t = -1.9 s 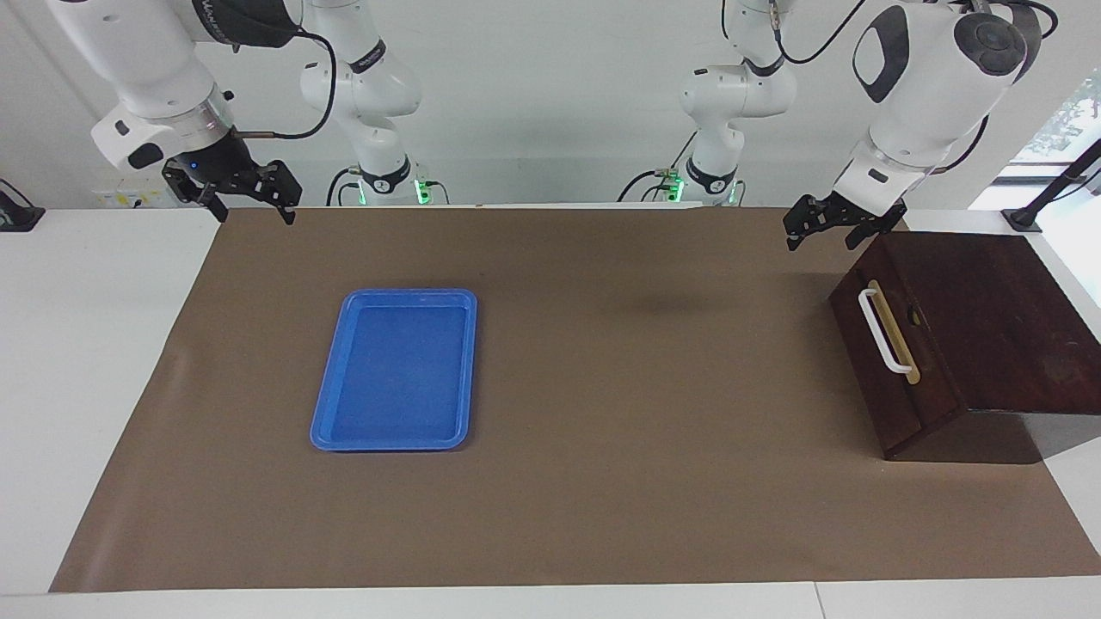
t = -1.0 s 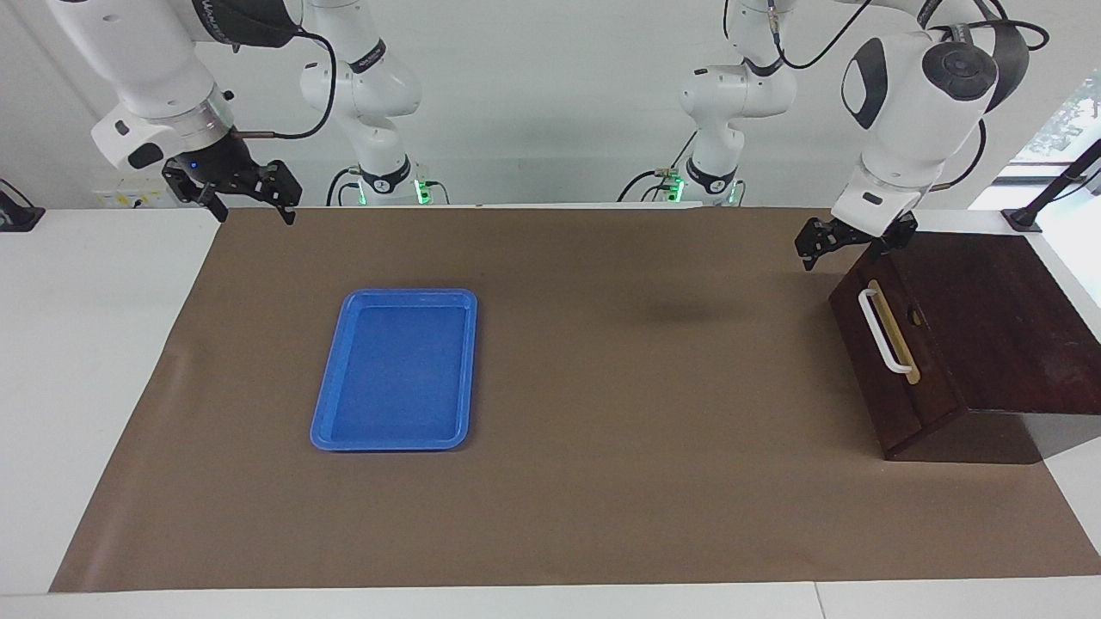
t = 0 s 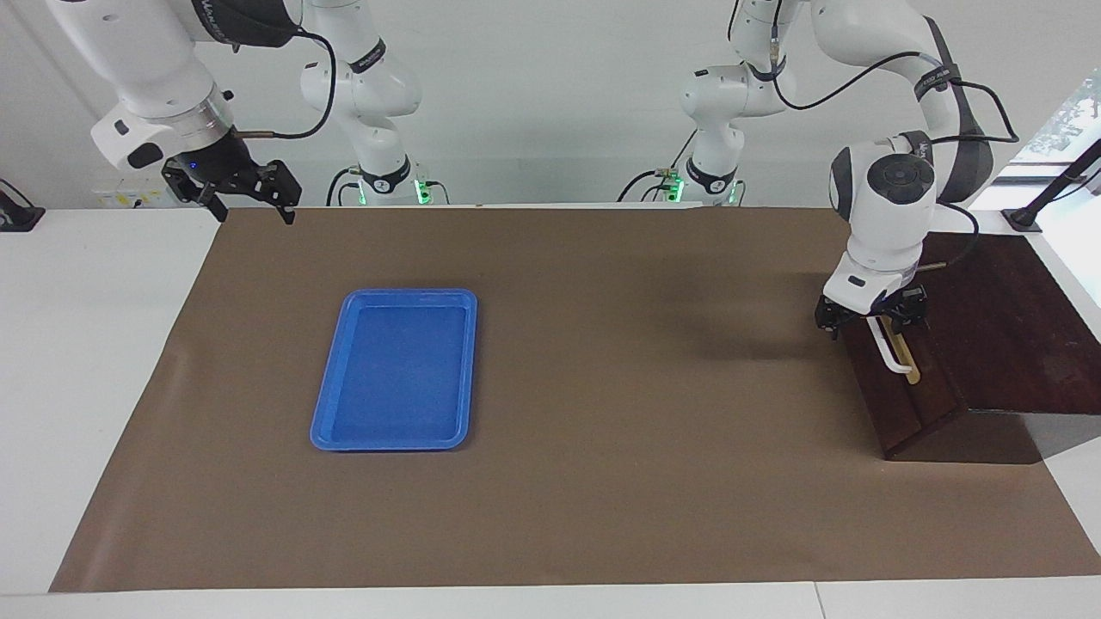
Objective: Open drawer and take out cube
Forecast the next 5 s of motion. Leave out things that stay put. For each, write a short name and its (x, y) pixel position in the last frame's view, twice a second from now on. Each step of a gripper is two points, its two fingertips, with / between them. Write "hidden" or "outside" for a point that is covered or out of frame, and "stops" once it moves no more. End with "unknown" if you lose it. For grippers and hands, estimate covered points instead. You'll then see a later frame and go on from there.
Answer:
wooden drawer with white handle: (944, 337) (944, 337) (936, 337) (908, 337) (884, 337) stops
robot's left gripper: (838, 336)/(895, 330) (831, 341)/(887, 336) (818, 342)/(873, 339) (782, 341)/(836, 342) (756, 337)/(810, 338) (760, 322)/(817, 321) (802, 308)/(851, 289) (892, 318)/(897, 277) (900, 314)/(885, 270) (897, 327)/(874, 284) (890, 334)/(867, 292)
robot's right gripper: (225, 217)/(288, 219) (224, 218)/(287, 221) (222, 219)/(285, 221) (222, 219)/(285, 221) (221, 219)/(284, 221) (221, 220)/(284, 221) (221, 220)/(284, 222) (222, 220)/(285, 221) (224, 220)/(286, 221) (249, 222)/(307, 221) (282, 210)/(333, 216)

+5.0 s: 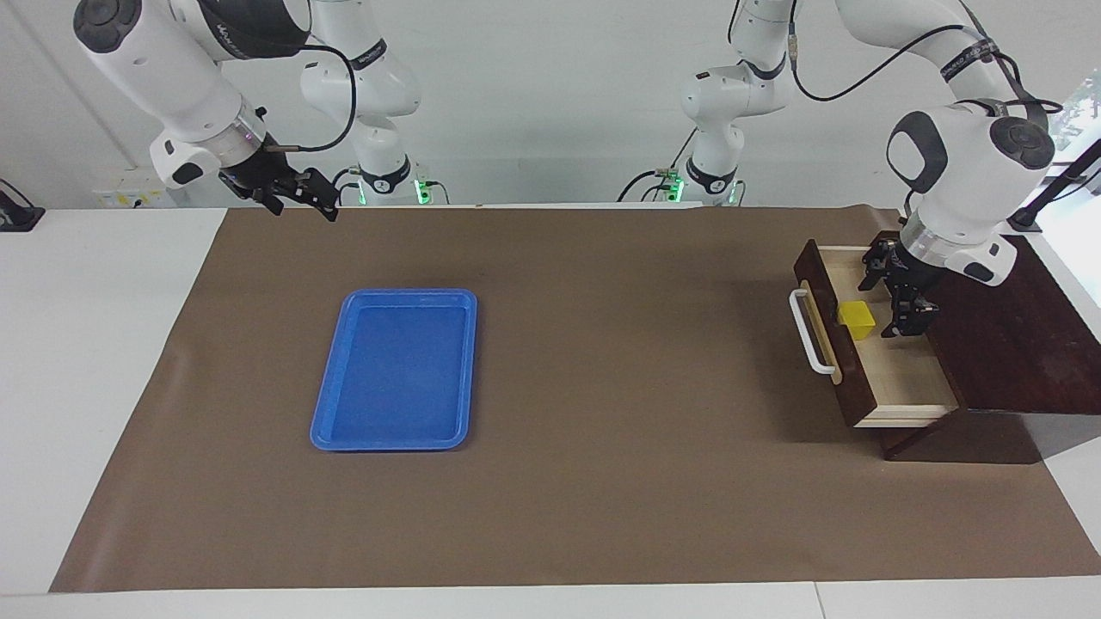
yellow cube: (855, 320) (855, 320) (855, 320) (859, 314) (850, 291) (761, 280) (697, 282) (687, 288) (681, 287) (675, 282) (671, 284)
robot's left gripper: (890, 334)/(867, 292) (881, 338)/(859, 296) (872, 333)/(859, 309) (877, 331)/(864, 307) (879, 296)/(868, 268) (783, 293)/(773, 266) (712, 297)/(701, 270) (709, 300)/(697, 273) (704, 299)/(693, 272) (694, 297)/(683, 270) (690, 296)/(680, 270)
robot's right gripper: (282, 210)/(333, 216) (302, 207)/(348, 218) (335, 196)/(371, 218) (397, 207)/(423, 238) (476, 240)/(486, 280) (569, 257)/(570, 299) (611, 245)/(613, 285) (624, 237)/(635, 275) (652, 267)/(667, 308) (665, 264)/(680, 305) (659, 272)/(674, 314)

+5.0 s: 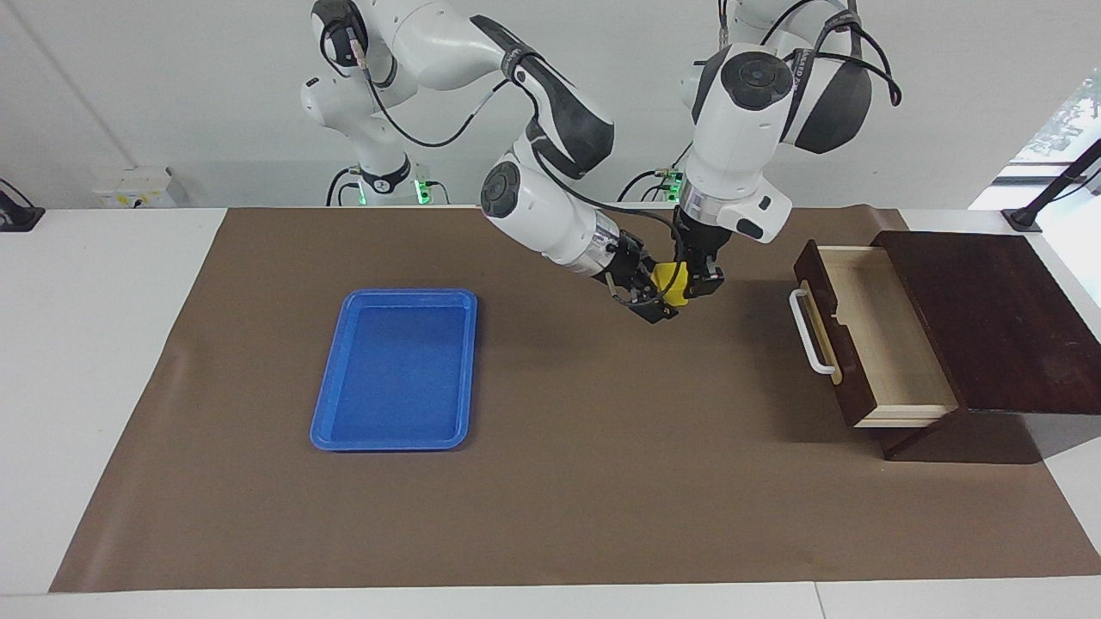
wooden drawer with white handle: (884, 337) (884, 337) (884, 337) (884, 337) (884, 337) (884, 337) (889, 337) (932, 337) (944, 337) stops
yellow cube: (671, 284) (671, 284) (669, 285) (668, 287) (649, 304) (508, 357) (435, 352) (389, 346) (399, 347) stops
robot's left gripper: (690, 296)/(680, 270) (690, 296)/(680, 270) (688, 297)/(679, 271) (689, 300)/(678, 272) (740, 324)/(721, 279) (800, 341)/(779, 298) (841, 344)/(823, 301) (902, 339)/(882, 297) (913, 338)/(893, 296) (908, 334)/(891, 292) (888, 307)/(886, 268)
robot's right gripper: (659, 272)/(674, 314) (664, 278)/(674, 310) (665, 284)/(671, 309) (662, 286)/(668, 312) (642, 304)/(645, 331) (511, 355)/(512, 384) (441, 352)/(442, 377) (391, 345)/(391, 366) (403, 347)/(403, 368) stops

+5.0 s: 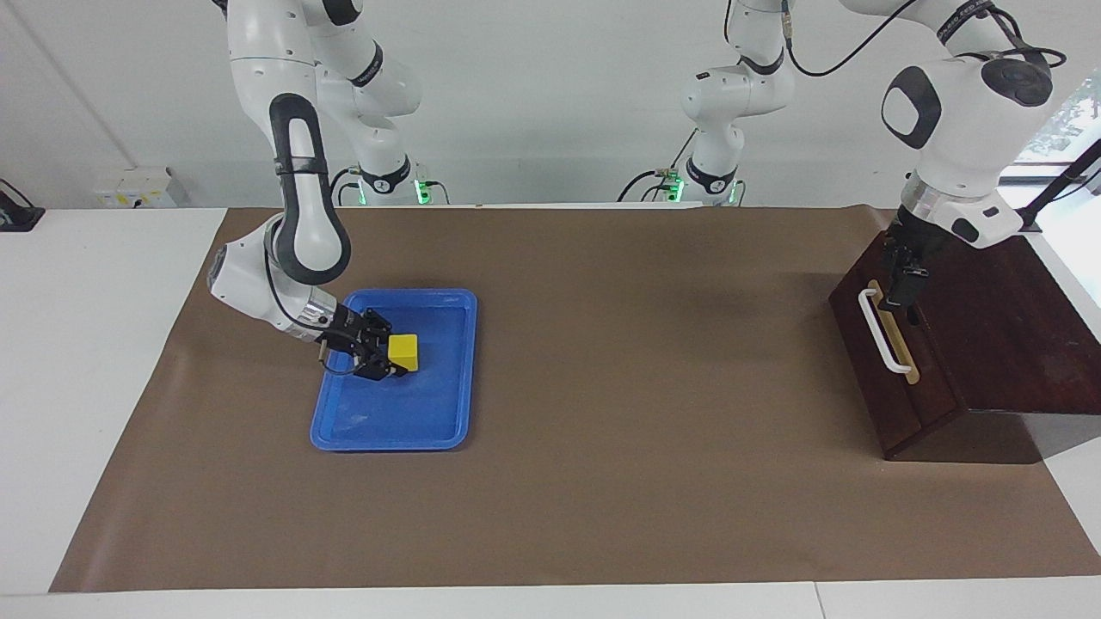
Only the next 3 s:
robot's left gripper: (888, 307)/(886, 268) (843, 279)/(867, 247) (828, 263)/(867, 245) (805, 257)/(848, 243) (804, 253)/(855, 247) stops
robot's right gripper: (406, 352)/(406, 374) (405, 344)/(404, 380) (411, 329)/(411, 367) (363, 262)/(389, 290) (281, 233)/(339, 232) (261, 199)/(323, 193) (248, 206)/(309, 203)

